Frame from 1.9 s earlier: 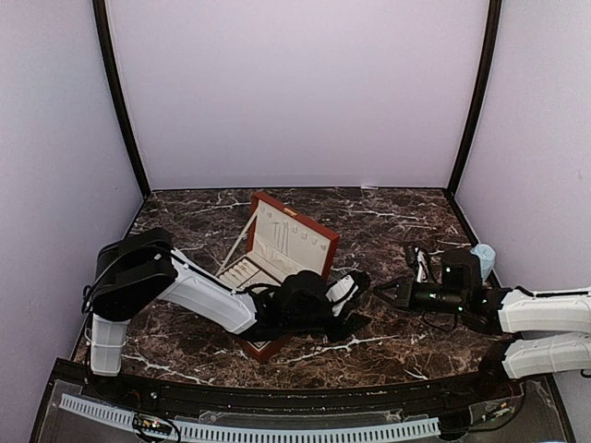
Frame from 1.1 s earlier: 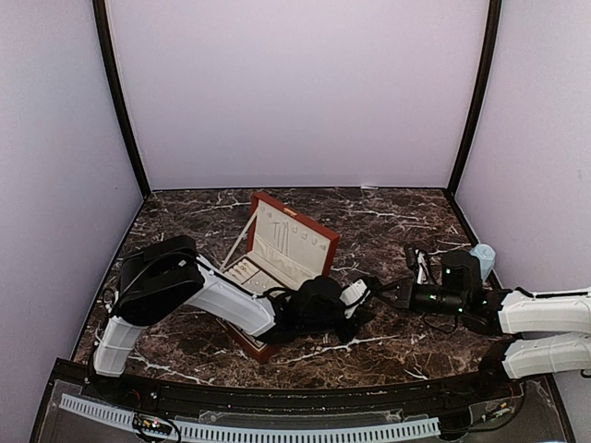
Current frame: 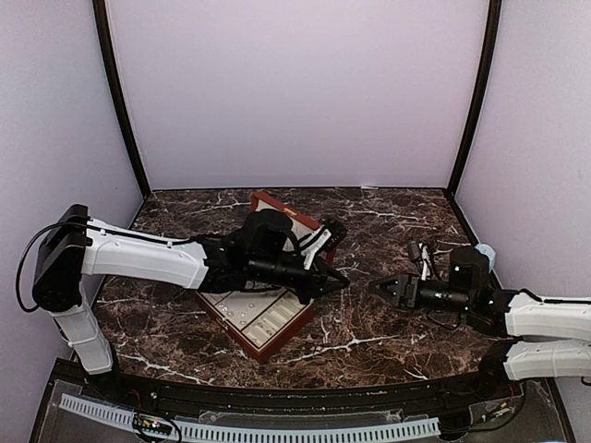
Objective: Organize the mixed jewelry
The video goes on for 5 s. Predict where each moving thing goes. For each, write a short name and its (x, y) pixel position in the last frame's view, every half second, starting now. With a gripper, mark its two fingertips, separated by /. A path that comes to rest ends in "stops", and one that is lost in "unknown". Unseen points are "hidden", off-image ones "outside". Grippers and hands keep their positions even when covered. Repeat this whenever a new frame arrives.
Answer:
thin chain necklace: (343, 305) (335, 299) (332, 297) (329, 296) (326, 296) (322, 295) (315, 292) (305, 288) (298, 286) (293, 290) (293, 296)
robot's left gripper: (348, 284)/(348, 284) (338, 275)/(339, 275) (334, 272)/(335, 273) (332, 274)/(333, 274) (332, 275)/(333, 275) (333, 276)/(333, 276) (332, 274)/(332, 275) (314, 269)/(315, 269) (300, 263)/(300, 263) (297, 264)/(297, 264) (295, 267)/(296, 268)
robot's right gripper: (371, 285)/(381, 286) (358, 299)/(365, 292) (341, 303)/(351, 292) (331, 297)/(340, 288) (324, 296)/(334, 287) (316, 296)/(324, 287) (313, 288)/(314, 287) (320, 270)/(320, 270) (306, 260)/(306, 260) (303, 275)/(303, 275) (296, 281)/(301, 276)

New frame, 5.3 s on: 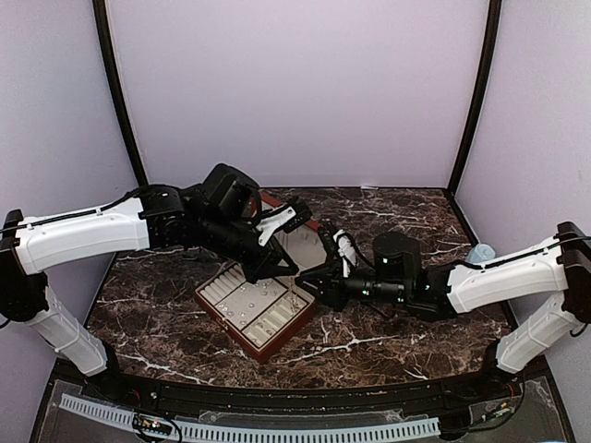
thin chain necklace: (294, 298) (299, 288) (305, 278) (311, 268) (313, 264) (312, 263) (310, 263) (308, 264) (309, 262) (310, 251) (312, 241)
robot's left gripper: (296, 271)/(296, 271) (297, 271)/(297, 272) (282, 257)/(296, 276) (263, 255)/(278, 281) (286, 249)/(295, 273) (295, 253)/(300, 267) (293, 260)/(299, 278) (294, 258)/(297, 271) (293, 262)/(295, 268) stops
robot's right gripper: (296, 281)/(301, 276) (296, 275)/(296, 274) (308, 259)/(308, 259) (312, 238)/(312, 238) (313, 235)/(314, 235) (312, 233)/(312, 233) (311, 234)/(311, 234) (309, 234)/(310, 234) (309, 233)/(309, 233) (309, 233)/(309, 233) (312, 204)/(312, 204)

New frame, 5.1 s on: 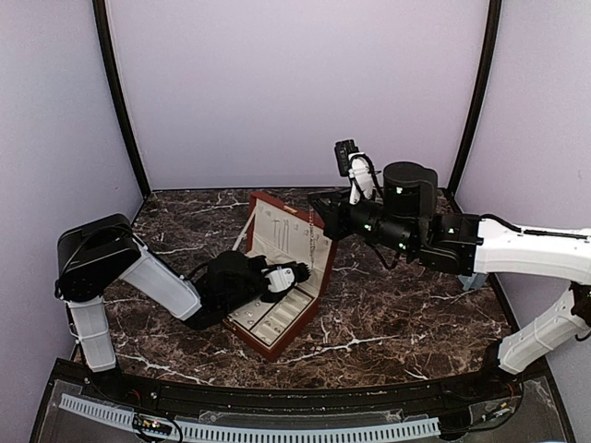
thin chain necklace: (312, 238) (306, 235) (311, 234) (316, 238) (312, 238) (313, 240) (309, 240) (308, 234) (305, 241) (298, 244) (298, 248)
robot's left gripper: (295, 264)/(295, 265) (294, 263)/(295, 266) (289, 251)/(296, 271) (297, 252)/(302, 269) (297, 255)/(301, 271) (298, 258)/(300, 268) (298, 264)/(299, 265) (298, 266)/(298, 267) stops
robot's right gripper: (311, 197)/(311, 197) (306, 196)/(306, 196) (313, 192)/(313, 192) (314, 200)/(314, 200) (312, 199)/(312, 198) (312, 199)/(312, 199) (310, 199)/(310, 199) (306, 191)/(306, 191) (303, 198)/(304, 198) (297, 213)/(297, 213) (297, 220)/(297, 220)

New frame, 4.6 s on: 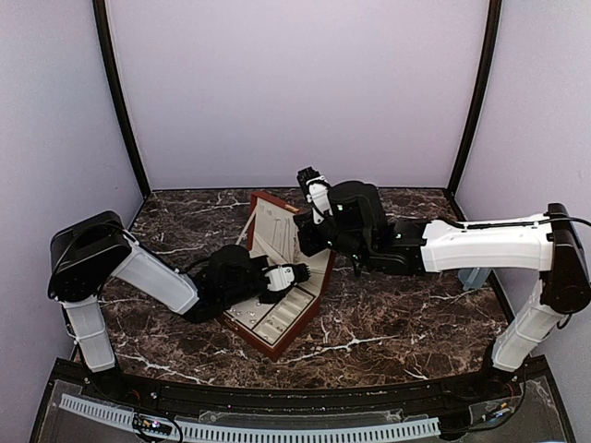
robot's right gripper: (297, 217)/(297, 217) (298, 221)/(298, 221) (307, 225)/(307, 225) (309, 226)/(309, 226) (310, 229)/(311, 228) (305, 229)/(305, 229) (296, 234)/(296, 234) (300, 227)/(300, 227) (305, 225)/(305, 225) (310, 226)/(310, 226) (316, 229)/(316, 229)

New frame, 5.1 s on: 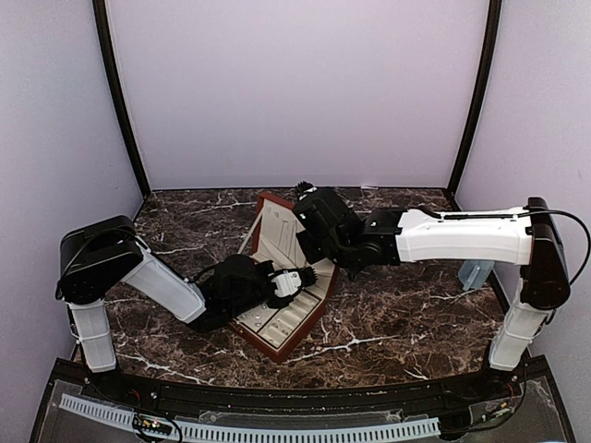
thin chain necklace: (304, 252) (304, 252) (304, 252) (299, 246) (295, 241) (295, 241) (295, 241) (295, 241) (295, 241) hidden hidden
red-brown jewelry box with hinged lid: (280, 279) (280, 279) (280, 279) (280, 279) (280, 279) (280, 279) (280, 279) (280, 279) (277, 283) (268, 299) (265, 305)
robot's left gripper: (303, 271)/(304, 272) (303, 271)/(304, 271) (303, 271)/(304, 272) (304, 271)/(305, 272) (304, 265)/(308, 276) (302, 252)/(313, 275) (276, 212)/(296, 238) (215, 184)/(238, 197) (176, 185)/(200, 190) (171, 190)/(196, 194) (181, 245)/(201, 240)
robot's right gripper: (316, 228)/(316, 228) (316, 227)/(316, 227) (316, 227)/(316, 227) (312, 229)/(319, 227) (305, 222)/(319, 218) (297, 223)/(314, 216) (334, 201)/(360, 196) (345, 210)/(371, 208) (309, 240)/(328, 230) (269, 299)/(283, 279) (278, 266)/(303, 254)

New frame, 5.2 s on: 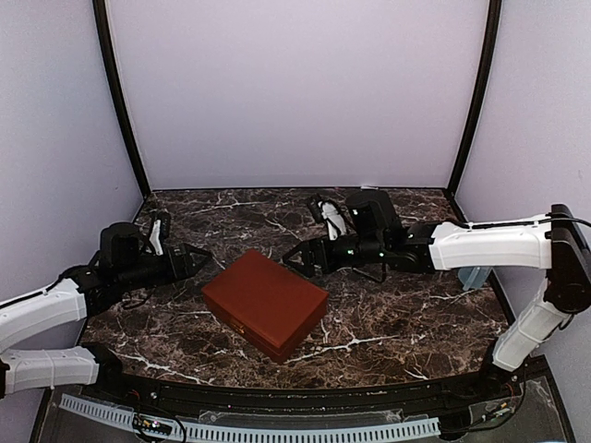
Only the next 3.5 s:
robot's left gripper: (192, 262)/(210, 255) (198, 288)/(216, 278) (206, 291)/(217, 286) (204, 289)/(217, 283) (191, 225)/(216, 222) (153, 217)/(176, 209) (124, 239)/(152, 235) (124, 234)/(154, 232)
robot's right gripper: (284, 260)/(309, 251) (270, 296)/(282, 286) (258, 318)/(267, 309) (256, 316)/(265, 307) (302, 237)/(324, 229) (424, 212)/(449, 220) (464, 226)/(491, 237) (467, 229)/(496, 238)

